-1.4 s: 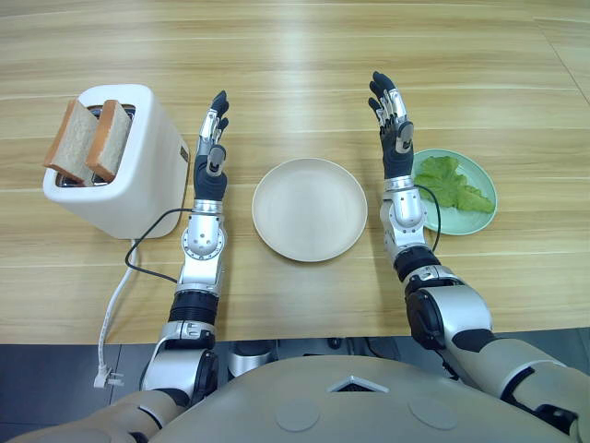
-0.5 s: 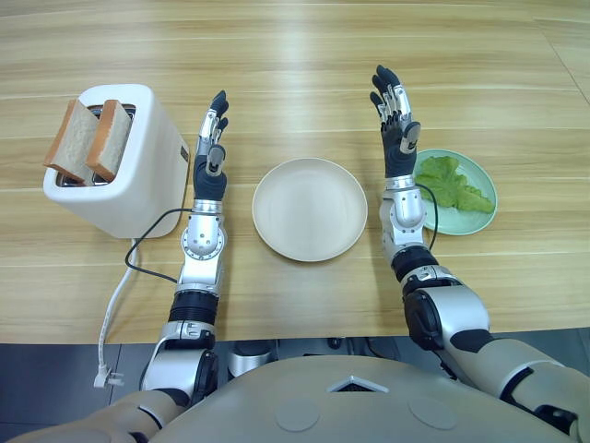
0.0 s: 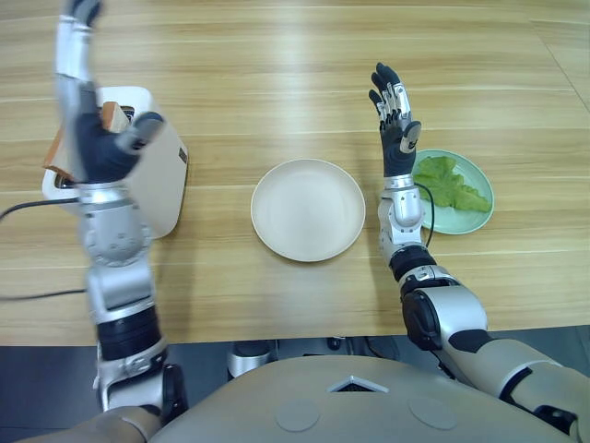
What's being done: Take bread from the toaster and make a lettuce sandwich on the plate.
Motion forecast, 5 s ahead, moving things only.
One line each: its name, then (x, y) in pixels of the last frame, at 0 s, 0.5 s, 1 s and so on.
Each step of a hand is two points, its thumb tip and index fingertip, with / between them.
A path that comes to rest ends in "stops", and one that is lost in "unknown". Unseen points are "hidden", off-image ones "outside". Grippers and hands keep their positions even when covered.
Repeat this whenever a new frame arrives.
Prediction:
white bread slice: (77, 146) (77, 146) (77, 146) (81, 143) (85, 138) (83, 131) (38, 96) (129, 62) (272, 140) (316, 209) (319, 210)
left robot hand: (157, 118)/(90, 0) (129, 131)/(64, 49) (101, 144)/(37, 99) (91, 151)/(36, 130) (87, 149)/(61, 138) (85, 142)/(61, 130) (38, 111)/(24, 90) (120, 65)/(103, 37) (260, 126)/(251, 106) (307, 190)/(308, 175) (311, 192)/(312, 177)
right robot hand: (417, 124)/(379, 64) (414, 123)/(376, 64) (411, 123)/(372, 65) (408, 123)/(370, 66) (407, 123)/(370, 66) (404, 124)/(366, 67) (400, 125)/(363, 68) (409, 117)/(374, 60) (422, 106)/(391, 50) (422, 104)/(392, 49) (414, 106)/(383, 52)

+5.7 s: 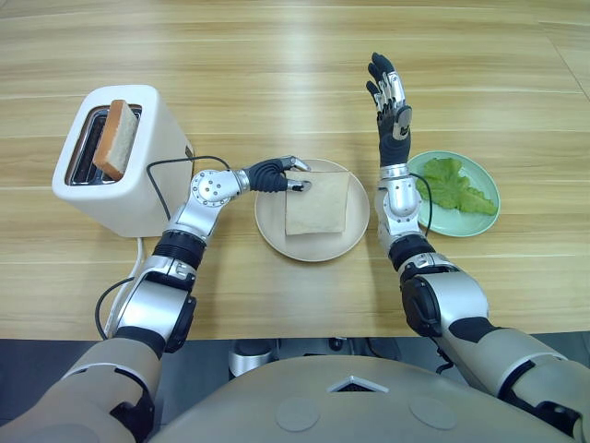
green lettuce leaf: (453, 187) (453, 187) (453, 188) (455, 188) (450, 186) (450, 186) (450, 185) (451, 181) (445, 171) (425, 149) (359, 137)
mint green plate: (447, 192) (447, 192) (447, 192) (447, 192) (447, 192) (447, 192) (449, 190) (454, 182) stops
left robot hand: (309, 186)/(310, 171) (308, 168)/(322, 156) (282, 111)/(263, 58) (271, 73)/(233, 7) (229, 98)/(223, 39) (230, 110)/(223, 57) (237, 115)/(232, 69) (244, 119)/(238, 75) (250, 122)/(244, 80) (250, 124)/(244, 84) (247, 124)/(241, 86)
right robot hand: (407, 108)/(375, 54) (407, 108)/(375, 54) (408, 109)/(378, 51) (427, 117)/(414, 51) (470, 154)/(495, 101) (436, 203)/(455, 162) (430, 209)/(441, 174) (445, 196)/(446, 180) (445, 183)/(443, 169) (429, 156)/(427, 141) (374, 145)/(367, 131)

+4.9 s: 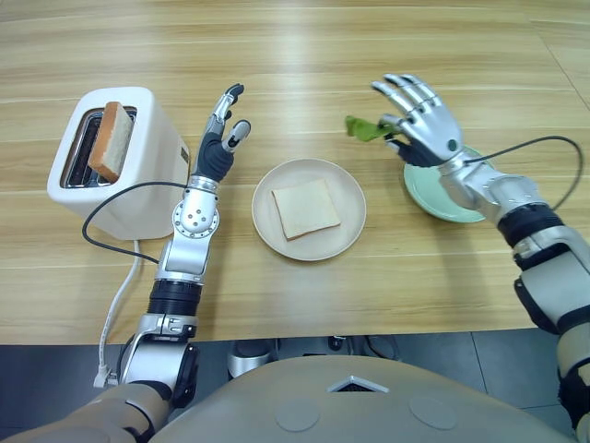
green lettuce leaf: (373, 130) (303, 163) (298, 169) (293, 175) (291, 181) (296, 192) (301, 197) stops
left robot hand: (247, 124)/(241, 86) (247, 126)/(241, 89) (248, 127)/(241, 91) (248, 128)/(242, 94) (251, 129)/(244, 95) (253, 130)/(246, 96) (252, 131)/(246, 98) (252, 132)/(245, 100) (195, 125)/(161, 83) (101, 112)/(21, 54) (111, 126)/(63, 85)
right robot hand: (387, 139)/(381, 125) (322, 168)/(312, 158) (314, 174)/(305, 165) (305, 180)/(299, 171) (301, 187)/(293, 178) (302, 202)/(290, 192) (304, 213)/(290, 194) (305, 226)/(279, 184) (343, 185)/(330, 119) (406, 109)/(422, 18) (404, 111)/(420, 20)

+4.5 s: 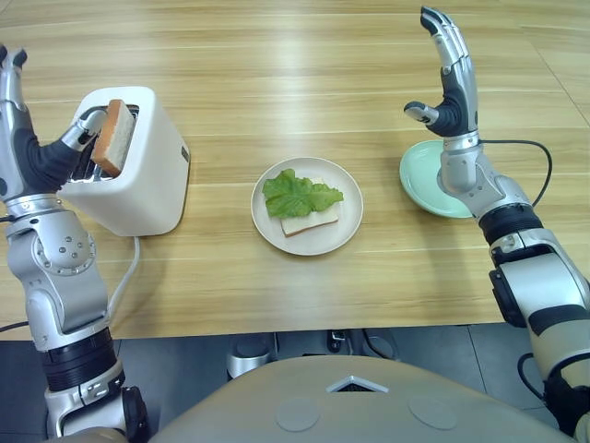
white bread slice: (114, 144) (116, 144) (117, 144) (115, 142) (112, 140) (109, 138) (130, 111) (156, 79) (183, 46) (247, 109) (312, 173)
left robot hand: (101, 112)/(21, 54) (111, 126)/(63, 85) (120, 140)/(104, 116) (117, 141)/(108, 122) (112, 138)/(103, 120) (106, 135)/(97, 118) (118, 100)/(104, 88) (134, 56)/(114, 49) (149, 13)/(124, 11) (226, 78)/(214, 71) (303, 142)/(304, 130)
right robot hand: (406, 109)/(422, 18) (404, 111)/(420, 20) (402, 113)/(417, 23) (400, 114)/(414, 25) (398, 115)/(411, 27) (395, 116)/(408, 29) (395, 115)/(409, 30) (395, 114)/(410, 30) (395, 113)/(411, 30) (394, 120)/(407, 38) (393, 127)/(402, 46)

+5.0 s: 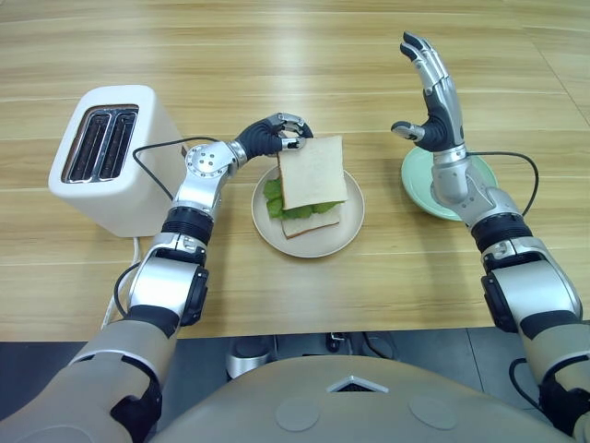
white bread slice: (312, 173) (309, 180) (307, 188) (304, 193) (302, 195) (301, 197) (305, 206) (309, 202) (313, 199) stops
left robot hand: (303, 142)/(304, 130) (300, 151)/(301, 140) (296, 159)/(298, 149) (291, 166)/(294, 157) (291, 167)/(292, 158) (289, 170)/(290, 160) (290, 139)/(287, 130) (272, 140)/(270, 129) (253, 140)/(254, 129) (260, 210)/(264, 198) (271, 276)/(277, 265)
right robot hand: (393, 127)/(402, 46) (373, 169)/(367, 95) (353, 210)/(332, 144) (335, 247)/(301, 191) (314, 252)/(281, 206) (313, 240)/(279, 202) (318, 241)/(286, 213) (338, 208)/(316, 193) (359, 175)/(346, 173) (365, 236)/(358, 237) (357, 284)/(350, 282)

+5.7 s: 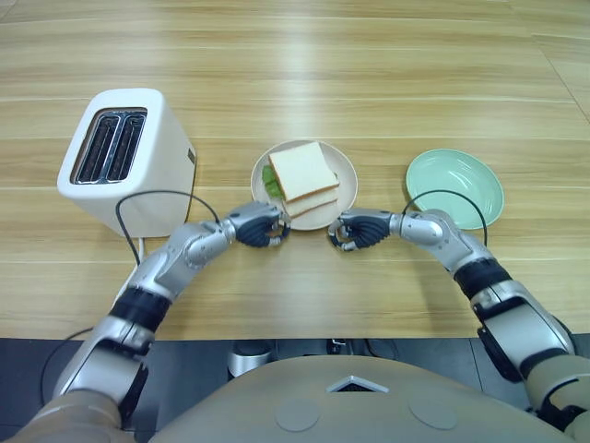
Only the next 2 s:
white bread slice: (306, 187) (296, 167) stops
white bread slice: (303, 172) (291, 148) stops
green lettuce leaf: (296, 177) (285, 154) stops
beige plate: (304, 186) (294, 162) stops
left robot hand: (281, 238)/(287, 228) (280, 194)/(285, 185) (279, 157)/(283, 145) (258, 127)/(263, 93) (225, 129)/(232, 65)
right robot hand: (337, 244)/(332, 237) (339, 206)/(336, 199) (343, 181)/(340, 163) (372, 144)/(359, 94) (418, 121)/(386, 51)

